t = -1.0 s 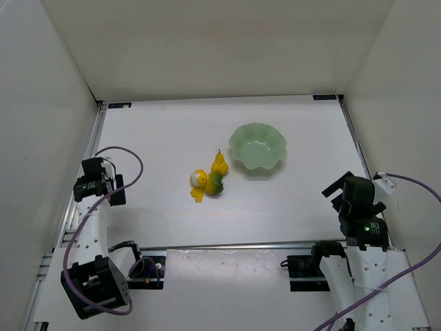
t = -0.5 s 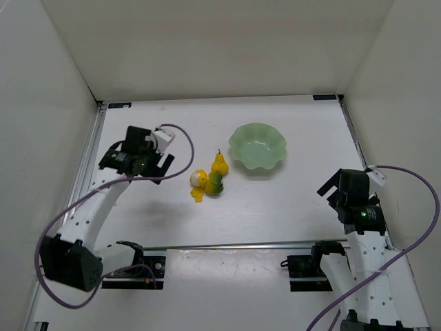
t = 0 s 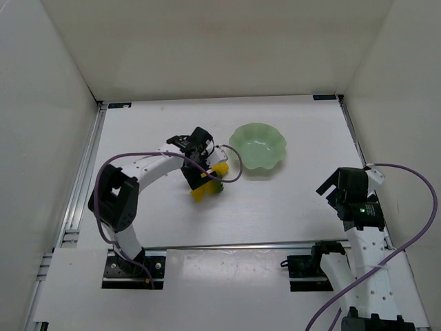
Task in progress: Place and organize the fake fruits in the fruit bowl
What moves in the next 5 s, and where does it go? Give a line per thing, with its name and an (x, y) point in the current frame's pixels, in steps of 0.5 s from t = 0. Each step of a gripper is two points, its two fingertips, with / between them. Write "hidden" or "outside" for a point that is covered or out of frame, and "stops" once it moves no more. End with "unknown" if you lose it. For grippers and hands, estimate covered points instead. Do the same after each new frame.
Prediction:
half-peeled yellow citrus fruit: (198, 183) (201, 169) (205, 151) (253, 130) (260, 144) (258, 144) stops
green and yellow mango: (214, 183) (214, 183) (214, 183) (214, 183) (214, 183) (214, 183) (213, 186) (222, 185) (253, 159) (262, 154) (262, 154)
robot's left gripper: (187, 169)/(196, 187) (195, 173)/(201, 183) (188, 158)/(196, 168) (243, 114)/(252, 126) (242, 120)/(255, 138) (127, 130)/(150, 136) (117, 163)/(140, 168) (119, 163)/(142, 168) (160, 161)/(179, 173) (206, 154)/(222, 167) (215, 160)/(225, 167)
robot's right gripper: (325, 190)/(347, 207) (325, 191)/(347, 208) (323, 190)/(345, 207) (318, 188)/(339, 204) (292, 185)/(316, 192) (216, 181)/(238, 179) (202, 180)/(224, 182) (213, 186)/(225, 186) (259, 150)/(276, 156) (272, 135)/(294, 144) (291, 136)/(314, 147)

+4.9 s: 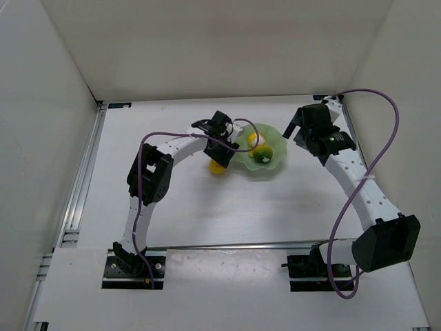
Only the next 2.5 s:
yellow pear: (218, 163) (220, 139) (243, 144) stops
robot's left gripper: (216, 159)/(226, 167) (214, 139)/(224, 146) (240, 132)/(253, 145) (209, 106)/(228, 120) (100, 179)/(123, 182) (80, 199)/(106, 196)
robot's right gripper: (290, 133)/(313, 144) (294, 137)/(317, 149) (310, 143)/(333, 156) (316, 146)/(338, 160) (315, 169)/(337, 184) (310, 172)/(331, 187)

